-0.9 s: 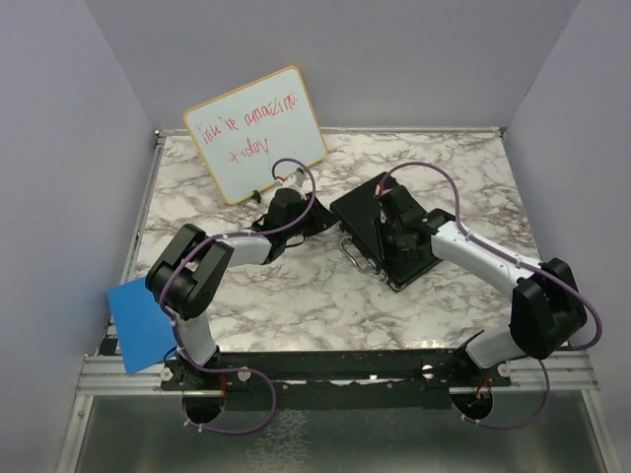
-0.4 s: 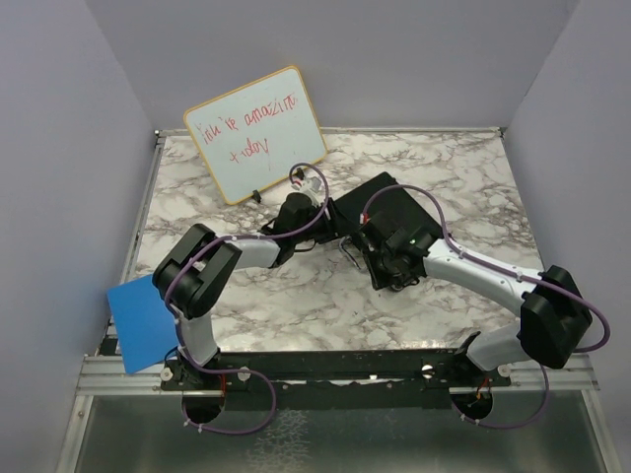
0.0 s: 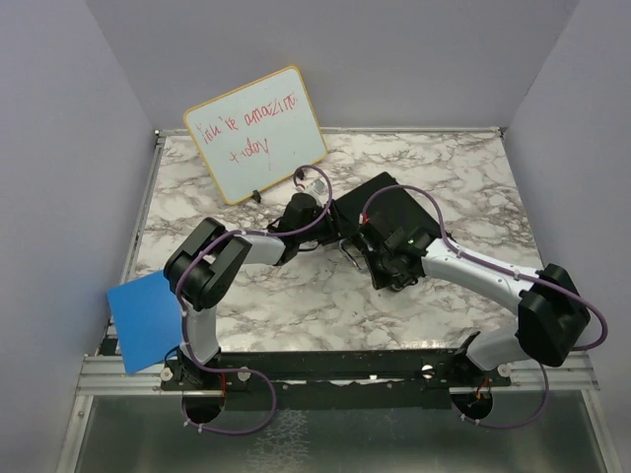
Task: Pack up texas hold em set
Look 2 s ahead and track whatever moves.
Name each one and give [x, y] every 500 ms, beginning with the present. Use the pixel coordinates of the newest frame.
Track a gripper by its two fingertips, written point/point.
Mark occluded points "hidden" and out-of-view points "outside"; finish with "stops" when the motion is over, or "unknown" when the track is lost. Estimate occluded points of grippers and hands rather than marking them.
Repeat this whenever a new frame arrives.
robot's left gripper: [347, 232]/[358, 228] [349, 232]/[356, 229] [350, 232]/[356, 229] [339, 230]/[351, 226] [290, 216]/[320, 211]
robot's right gripper: [375, 285]/[380, 283] [374, 279]/[378, 278] [380, 282]/[380, 282] [382, 253]/[387, 251] [411, 221]/[451, 220]

